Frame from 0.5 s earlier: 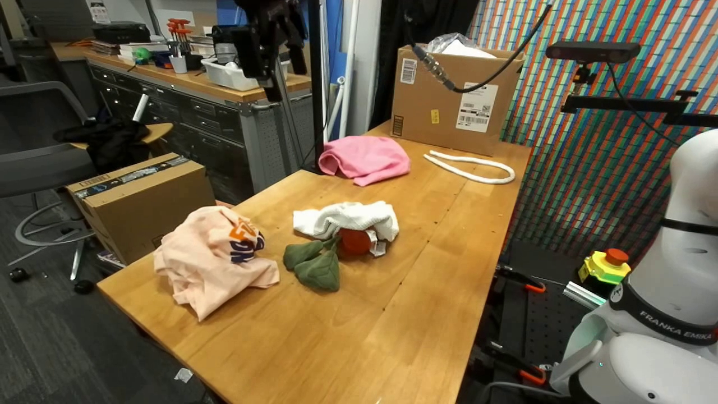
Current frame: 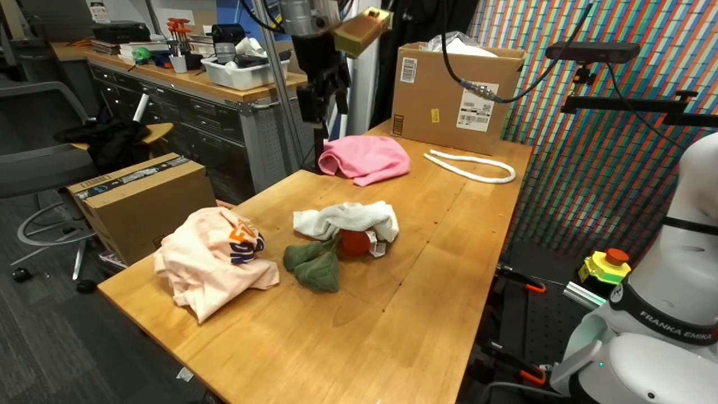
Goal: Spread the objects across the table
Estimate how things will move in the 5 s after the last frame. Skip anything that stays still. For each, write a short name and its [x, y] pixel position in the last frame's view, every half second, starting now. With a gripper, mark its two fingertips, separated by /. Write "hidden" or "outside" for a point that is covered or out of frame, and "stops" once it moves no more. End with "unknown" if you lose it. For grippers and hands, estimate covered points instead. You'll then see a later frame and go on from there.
white towel: [347, 221] [347, 221] [347, 221] [347, 221] [347, 221] [347, 221] [347, 221] [347, 219] [347, 212] [350, 186] [367, 167]
gripper: [344, 114]/[326, 137] [364, 157]/[352, 178] [357, 152]/[349, 172] [349, 168]/[344, 189] [346, 196]/[343, 220] [345, 203]/[343, 228] [341, 208]/[339, 226] [338, 215]/[337, 219] [334, 198]/[334, 200] [338, 155]/[337, 158] [363, 126]/[362, 128]

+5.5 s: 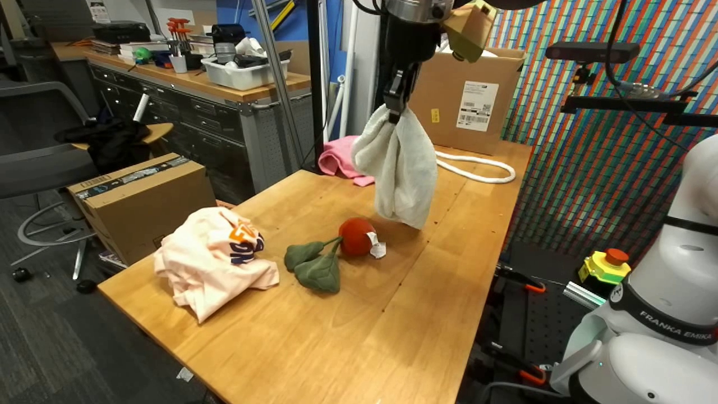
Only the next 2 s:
white towel: [398, 164] [428, 180] [441, 204] [440, 228] [440, 228]
gripper: [397, 117]/[395, 120] [427, 134]/[426, 137] [451, 145]/[446, 153] [464, 135]/[451, 157] [473, 102]/[460, 129]

